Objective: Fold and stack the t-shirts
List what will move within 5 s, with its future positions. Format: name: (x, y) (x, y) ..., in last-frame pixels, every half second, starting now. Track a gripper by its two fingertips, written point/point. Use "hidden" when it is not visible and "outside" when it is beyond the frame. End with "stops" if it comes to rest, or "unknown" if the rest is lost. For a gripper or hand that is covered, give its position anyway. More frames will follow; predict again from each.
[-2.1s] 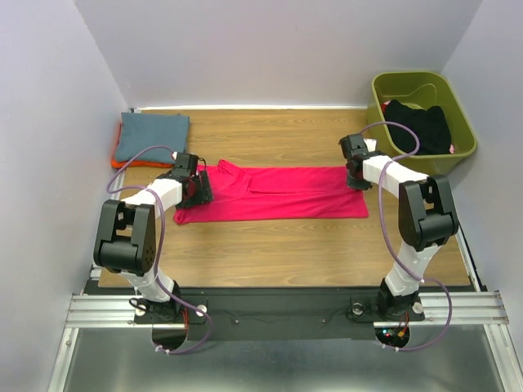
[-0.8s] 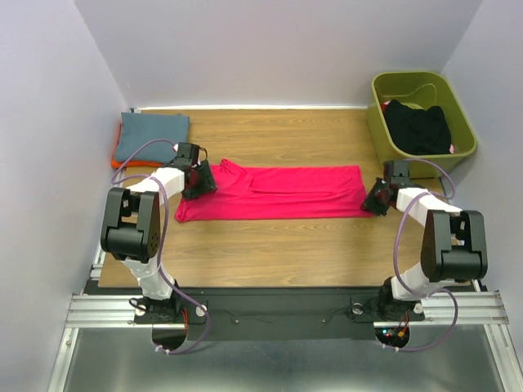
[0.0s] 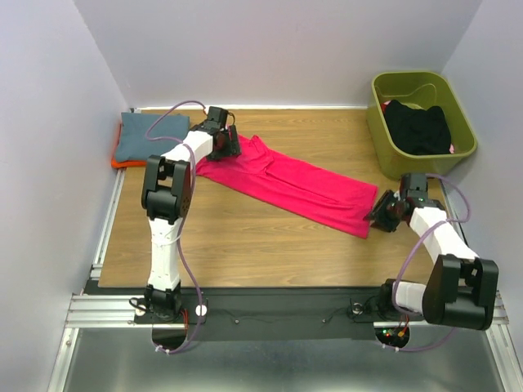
bright pink t-shirt: (284, 185) (284, 185) (282, 186) (273, 196) (266, 194) (266, 194) (265, 191) (264, 181) (261, 186) stops
robot's left gripper: (219, 159)/(237, 155) (213, 158)/(231, 152) (222, 165)/(237, 160) (220, 148)/(236, 145) (225, 143)/(243, 140) (230, 149)/(248, 146) (237, 164)/(251, 162) (242, 148)/(258, 148) (223, 185)/(248, 182) (221, 231)/(241, 221) (248, 252)/(269, 248)
robot's right gripper: (363, 218)/(369, 224) (319, 203)/(327, 203) (317, 214)/(325, 212) (268, 245)/(276, 242) (260, 218)/(269, 215) (303, 210)/(306, 210) (303, 224)/(306, 224) (293, 220)/(296, 220) (300, 204)/(316, 204) (306, 215)/(320, 215) (308, 222)/(321, 222)

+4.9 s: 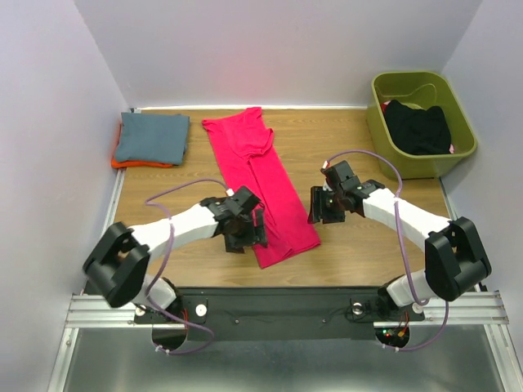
bright pink t-shirt: (261, 186) (261, 186) (262, 187) (263, 188) (263, 188) (263, 188) (264, 189) (265, 192) (262, 185) (257, 172) (255, 170)
robot's left gripper: (244, 251)/(266, 246) (252, 261)/(267, 260) (256, 263)/(268, 263) (268, 264)/(268, 264) (268, 264)/(268, 264) (268, 264)/(268, 264) (266, 266)/(266, 266) (270, 263)/(270, 263) (261, 244)/(261, 244) (239, 203)/(239, 203) (231, 188)/(231, 188)
robot's right gripper: (308, 222)/(321, 222) (308, 223)/(321, 223) (309, 227)/(321, 227) (312, 235)/(324, 235) (314, 239)/(324, 238) (319, 243)/(320, 243) (326, 242)/(326, 242) (327, 226)/(327, 226) (321, 206)/(321, 206) (299, 171)/(299, 171) (293, 166)/(293, 166)

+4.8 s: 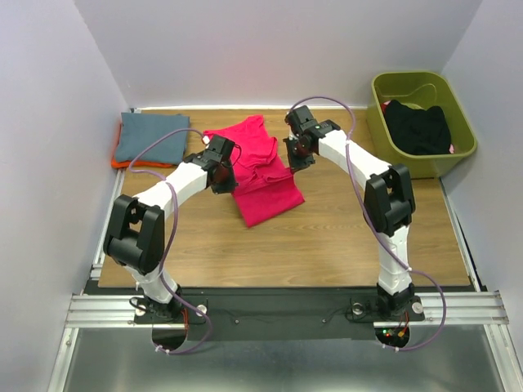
robot's left gripper: (231, 190)/(231, 190) (231, 188)/(231, 188) (230, 189)/(230, 189) (220, 190)/(234, 186) (223, 183)/(240, 178) (225, 197)/(241, 194) (224, 201)/(239, 198) (239, 192)/(240, 192) (234, 176)/(236, 176) (223, 165)/(230, 164) (244, 184)/(252, 184)
robot's right gripper: (295, 170)/(295, 170) (290, 163)/(290, 163) (288, 166)/(288, 166) (283, 163)/(291, 162) (285, 172)/(290, 171) (275, 177)/(277, 177) (267, 154)/(269, 154) (277, 156)/(280, 156) (285, 160)/(289, 159) (284, 186)/(287, 186) (287, 199)/(289, 199)

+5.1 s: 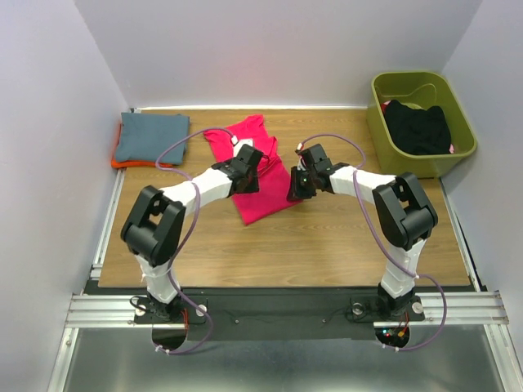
bright pink t-shirt: (254, 169) (253, 168) (253, 167) (253, 167) (261, 174) (261, 174) (261, 174) (261, 174) (261, 174) (267, 181) (269, 199)
robot's left gripper: (245, 188)/(253, 187) (241, 182)/(248, 182) (233, 160)/(241, 159) (233, 177)/(240, 176) (237, 181)/(246, 179) (238, 205)/(246, 203) (237, 219)/(244, 218) (234, 177)/(243, 174) (236, 182)/(243, 179) (241, 188)/(248, 185) (230, 208)/(251, 202)
robot's right gripper: (287, 199)/(289, 199) (287, 198)/(289, 198) (286, 198)/(288, 198) (292, 200)/(294, 200) (294, 218)/(296, 219) (287, 210)/(289, 210) (294, 213)/(295, 214) (276, 152)/(278, 152) (274, 172)/(276, 172) (291, 180)/(292, 180) (298, 170)/(304, 173)

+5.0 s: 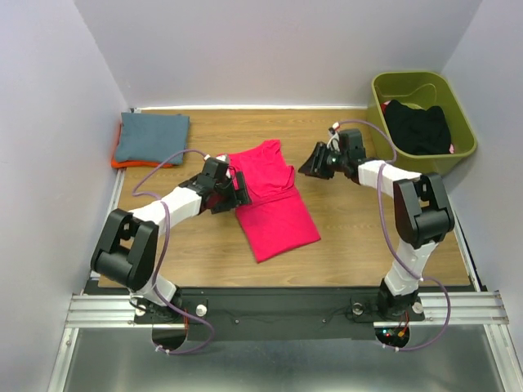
robot's left gripper: (230, 208)/(251, 202) (199, 186)/(223, 181) (185, 185)/(208, 180) (185, 185)/(208, 179) (186, 186)/(209, 180) (186, 187)/(209, 181) stops
robot's right gripper: (298, 170)/(304, 173) (292, 165)/(301, 168) (288, 168)/(291, 169) (286, 168)/(286, 168) (277, 175)/(277, 175) (272, 171)/(272, 171) (265, 174)/(269, 174) (264, 174)/(269, 175) (264, 174)/(269, 175) (262, 171)/(268, 172) (261, 171)/(265, 172)

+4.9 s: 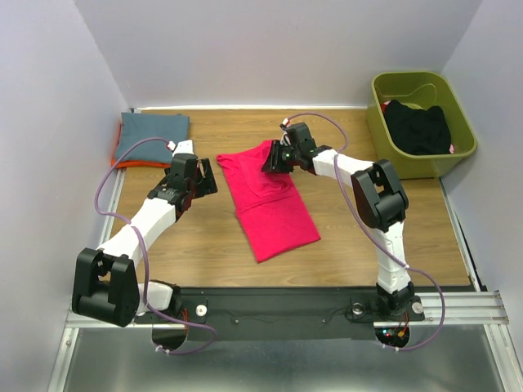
robot's left gripper: (190, 188)/(212, 184) (190, 189)/(212, 184) (191, 189)/(213, 184) (191, 188)/(213, 184) (191, 189)/(214, 184) (196, 191)/(218, 186) (230, 194)/(247, 191) (242, 177)/(255, 176) (225, 165)/(250, 161) (217, 213)/(236, 206) (246, 253)/(265, 251)
robot's right gripper: (261, 171)/(266, 172) (260, 173)/(264, 174) (259, 173)/(263, 174) (265, 174)/(266, 174) (263, 185)/(264, 185) (267, 174)/(270, 175) (290, 201)/(299, 201) (300, 214)/(309, 215) (306, 219)/(317, 220) (307, 218)/(320, 219) (309, 220)/(322, 220)

